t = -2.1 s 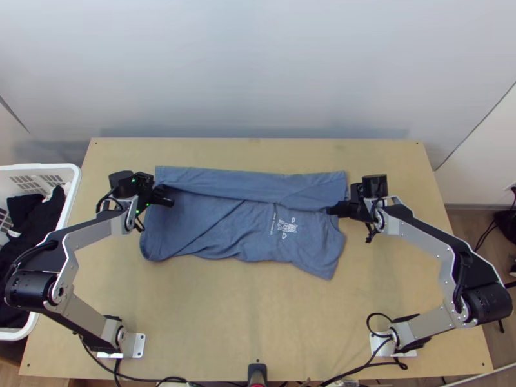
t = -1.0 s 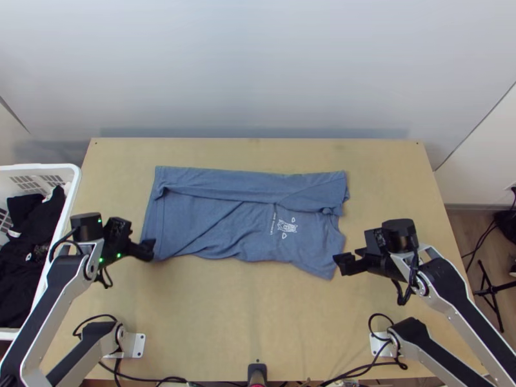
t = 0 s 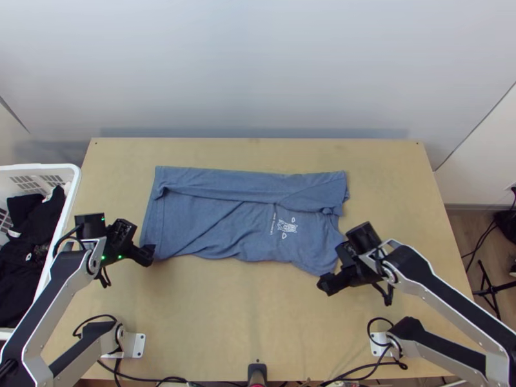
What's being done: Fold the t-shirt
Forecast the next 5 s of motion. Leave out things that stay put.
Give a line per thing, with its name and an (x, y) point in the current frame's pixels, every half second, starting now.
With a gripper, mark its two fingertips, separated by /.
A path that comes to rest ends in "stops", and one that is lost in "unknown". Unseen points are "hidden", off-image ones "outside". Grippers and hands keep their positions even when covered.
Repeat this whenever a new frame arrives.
blue t-shirt: (246, 217) (246, 217) (246, 217) (246, 217) (246, 217) (246, 217) (246, 217) (245, 213) (244, 207) (244, 199) (244, 191)
robot's left gripper: (133, 235)/(155, 248) (133, 228)/(156, 241) (141, 239)/(155, 248) (152, 253)/(154, 254) (140, 238)/(161, 252) (140, 245)/(160, 261) (156, 258)/(158, 259) (142, 224)/(142, 224) (134, 197)/(134, 197) (129, 169)/(129, 169) (138, 170)/(138, 170)
robot's right gripper: (316, 287)/(337, 278) (315, 285)/(335, 276) (314, 272)/(328, 267) (319, 267)/(320, 266) (318, 270)/(320, 269) (318, 270)/(320, 270) (319, 269)/(320, 268) (321, 250)/(321, 250) (324, 209)/(325, 209) (331, 174)/(332, 174) (328, 172)/(329, 172)

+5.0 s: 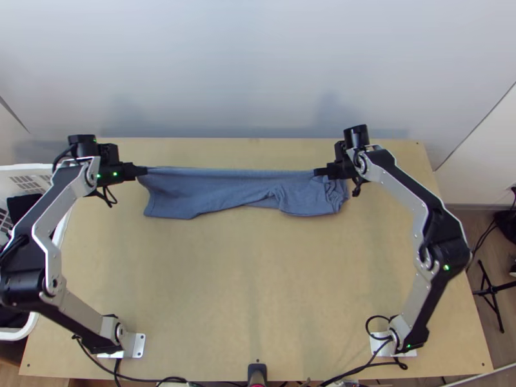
blue t-shirt: (244, 191) (246, 190) (246, 189) (246, 189) (246, 189) (244, 189) (237, 187) (238, 185) (249, 185) (263, 187) (273, 187)
robot's left gripper: (138, 170)/(138, 170) (136, 170)/(153, 166) (126, 178)/(147, 172) (144, 194)/(161, 186) (155, 192)/(170, 185) (169, 189)/(169, 189) (153, 176)/(154, 176) (161, 169)/(161, 169) (188, 161)/(189, 161) (224, 160)/(224, 159) (261, 167)/(261, 167)
robot's right gripper: (328, 172)/(329, 172) (329, 174)/(331, 174) (314, 171)/(340, 167) (316, 176)/(344, 170) (320, 180)/(350, 174) (324, 184)/(354, 179) (324, 187)/(354, 181) (324, 189)/(354, 184) (326, 196)/(356, 191) (329, 203)/(359, 198) (332, 209)/(361, 205)

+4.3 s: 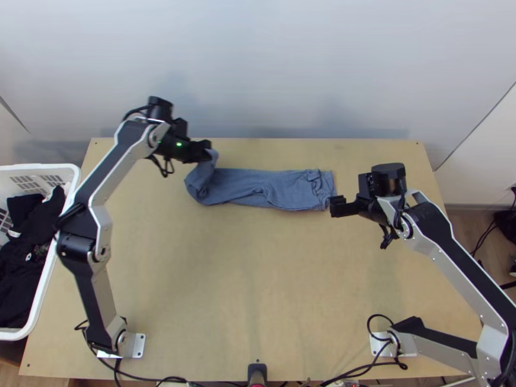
blue t-shirt: (259, 186) (269, 187) (278, 188) (286, 189) (288, 189) stops
robot's left gripper: (210, 159)/(210, 159) (246, 161)/(246, 161) (280, 175)/(280, 176) (302, 171)/(302, 171) (306, 169)/(319, 172) (310, 157)/(334, 157) (293, 161)/(293, 161) (293, 188)/(293, 188) (312, 199)/(312, 199) (327, 190)/(327, 190) (332, 167)/(332, 167)
robot's right gripper: (328, 200)/(358, 195) (331, 207)/(360, 203) (335, 212)/(364, 209) (339, 219)/(368, 216) (337, 219)/(365, 217) (336, 220)/(363, 218) (334, 222)/(362, 219) (335, 224)/(362, 222) (337, 225)/(365, 223) (340, 229)/(367, 227) (338, 233)/(364, 231)

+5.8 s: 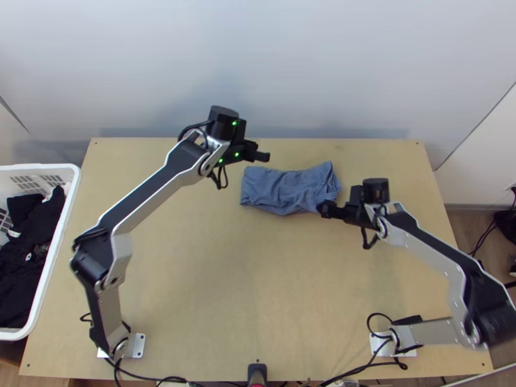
blue t-shirt: (291, 189) (291, 189) (290, 187) (328, 177) (365, 167) (396, 160) stops
robot's left gripper: (258, 147)/(258, 147) (221, 145)/(247, 152) (209, 152)/(235, 158) (199, 157)/(225, 163) (196, 163)/(222, 168) (191, 168)/(217, 173) (189, 169)/(214, 175) (182, 171)/(209, 176) (144, 169)/(172, 170) (121, 188)/(149, 187) (115, 211)/(144, 212)
robot's right gripper: (316, 207)/(337, 211) (305, 199)/(324, 205) (304, 195)/(307, 196) (342, 174)/(345, 175) (387, 166)/(390, 167) (417, 161)/(420, 162) (418, 162)/(422, 164) (415, 163)/(440, 172) (392, 174)/(422, 178) (368, 193)/(400, 192) (375, 217)/(409, 215)

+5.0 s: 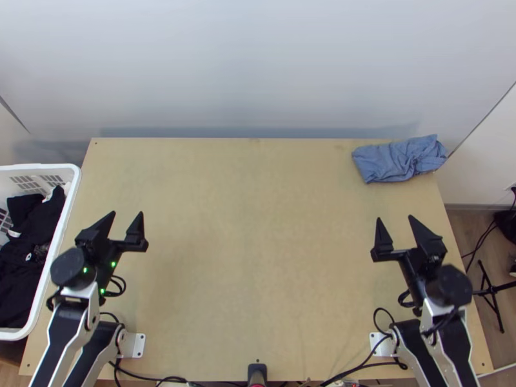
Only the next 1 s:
robot's left gripper: (115, 211)/(144, 212) (117, 229)/(146, 232) (120, 233)/(149, 237)
robot's right gripper: (375, 217)/(409, 215) (377, 228)/(411, 225) (377, 235)/(409, 235)

